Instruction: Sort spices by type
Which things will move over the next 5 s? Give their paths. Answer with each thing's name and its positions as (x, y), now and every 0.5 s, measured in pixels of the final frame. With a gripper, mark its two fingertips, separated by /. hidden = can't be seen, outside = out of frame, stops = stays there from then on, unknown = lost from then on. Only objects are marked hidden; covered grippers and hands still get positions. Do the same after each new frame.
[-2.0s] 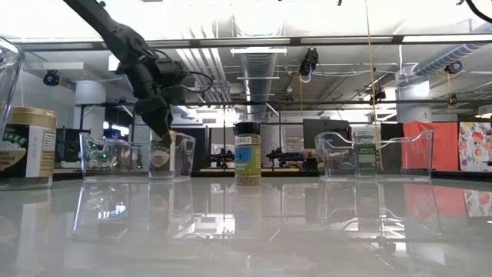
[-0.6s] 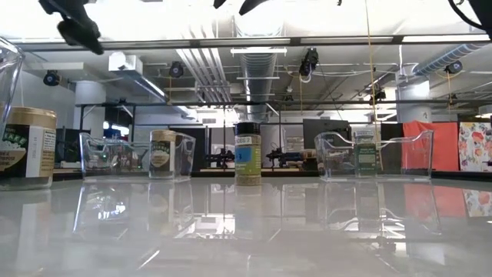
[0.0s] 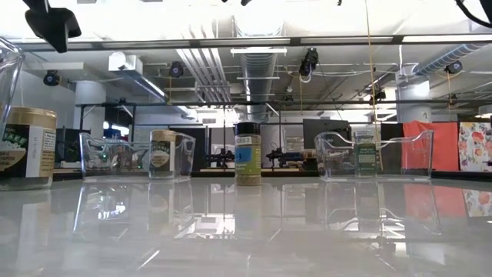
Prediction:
gold-lid spice jar: (25, 148) (25, 148) (25, 148) (25, 148) (25, 148) (62, 105) (109, 56) (121, 73) (132, 91) (132, 115) (133, 134)
robot's left gripper: (61, 50)/(40, 15) (43, 56)/outside (54, 87)/(3, 71) (49, 121)/(1, 113) (46, 130)/outside (48, 126)/(17, 121) (117, 36)/(106, 22) (128, 59)/(128, 53) (131, 84)/(134, 81) (133, 108)/(136, 106) (136, 128)/(137, 126)
robot's right gripper: (227, 1)/(245, 6) outside outside outside outside outside outside outside outside outside outside

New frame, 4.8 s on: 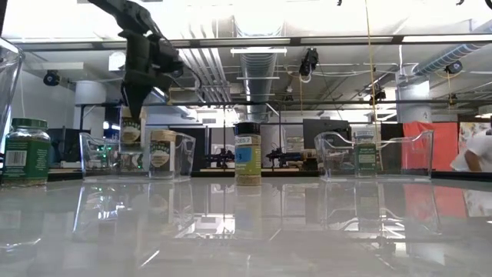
gold-lid spice jar: (133, 129) (134, 142) (135, 152) stops
robot's left gripper: (133, 121)/(134, 120) (132, 136)/(133, 135) (136, 141)/(137, 139) (134, 144)/(136, 142) (142, 133)/(144, 131) (157, 88)/(160, 78) (197, 46)/(193, 23) (245, 56)/(240, 36) (260, 100)/(252, 90) (262, 124)/(252, 120) (260, 142)/(250, 140)
robot's right gripper: outside outside outside outside outside outside (304, 17)/(322, 22) outside outside outside/(343, 2) outside/(343, 2)

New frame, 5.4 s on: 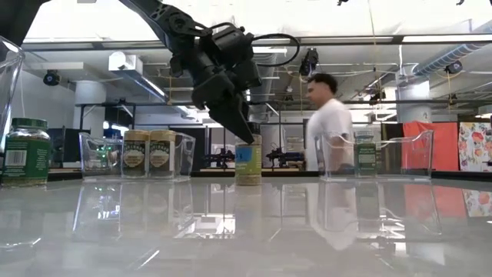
black-lid spice jar with lime green label: (248, 154) (211, 87) (92, 9) hidden hidden hidden hidden hidden hidden hidden hidden
robot's left gripper: (256, 143)/(251, 140) (219, 83)/(217, 73) outside outside outside outside outside outside outside outside outside
robot's right gripper: outside/(342, 2) outside outside outside outside outside stops

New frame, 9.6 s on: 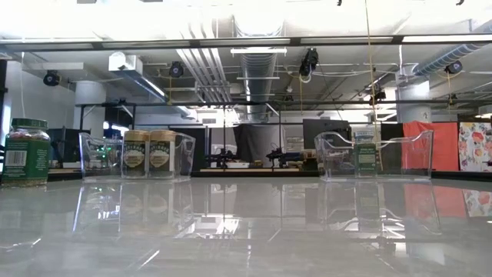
robot's left gripper: outside outside outside outside outside outside (226, 6)/outside (225, 7)/outside (225, 14)/outside (230, 22)/outside (216, 21)/outside
robot's right gripper: outside outside outside outside/(340, 4) (325, 52)/(341, 58) (335, 60)/(347, 63) (406, 62)/(423, 68) (470, 94)/(479, 96) outside outside outside

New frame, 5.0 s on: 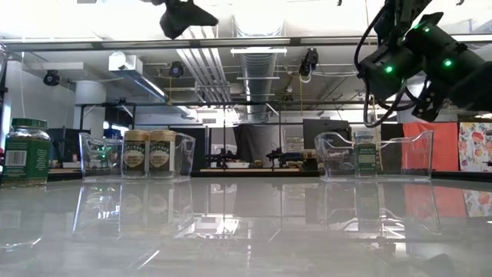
black-lid spice jar with lime green label: hidden hidden (322, 104) (294, 118) (270, 135) (275, 146) (273, 150) (269, 150) (269, 150) (267, 150) (257, 151)
robot's left gripper: (216, 21)/outside (175, 12)/outside (152, 10)/outside (144, 17)/(141, 0) (153, 19)/(152, 5) (157, 14)/outside (158, 13)/outside (157, 11)/outside outside outside outside
robot's right gripper: outside (452, 90)/(457, 93) (335, 80)/(324, 86) (316, 101)/(292, 101) (294, 118)/(269, 114) (299, 134)/(271, 132) (295, 134)/(264, 130) (285, 104)/(245, 92) (280, 82)/(297, 96) (285, 143)/(304, 144) (265, 140)/(285, 138)

